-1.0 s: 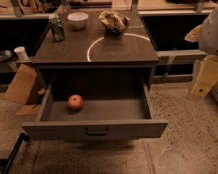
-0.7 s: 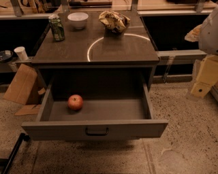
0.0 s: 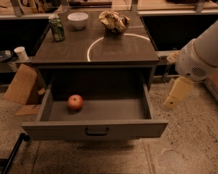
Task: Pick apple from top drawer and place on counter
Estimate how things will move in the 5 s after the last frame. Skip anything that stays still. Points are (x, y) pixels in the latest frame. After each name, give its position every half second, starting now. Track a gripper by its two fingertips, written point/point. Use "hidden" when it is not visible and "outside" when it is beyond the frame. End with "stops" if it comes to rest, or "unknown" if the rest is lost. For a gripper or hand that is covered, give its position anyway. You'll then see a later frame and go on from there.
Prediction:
robot gripper: (166, 109)/(167, 59) (151, 110)/(154, 64) (136, 111)/(140, 69) (115, 113)/(119, 74) (99, 112)/(108, 78) (89, 112)/(100, 81) (84, 113)/(95, 83) (80, 113)/(90, 85) (76, 114)/(85, 86) (73, 115)/(82, 88) (73, 111)/(80, 91)

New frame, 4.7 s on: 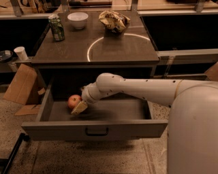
red apple: (75, 102) (78, 100) (83, 97) (89, 94) (91, 90) (92, 81) (93, 62) (93, 48) (91, 40) stops
robot gripper: (72, 114)/(80, 89) (74, 109)/(80, 92) (79, 106)/(84, 90) (85, 104)/(90, 86) (87, 101)/(92, 82) (87, 92)/(93, 72) (88, 74)/(94, 53) (87, 60)/(94, 40) (84, 51)/(93, 34) stops

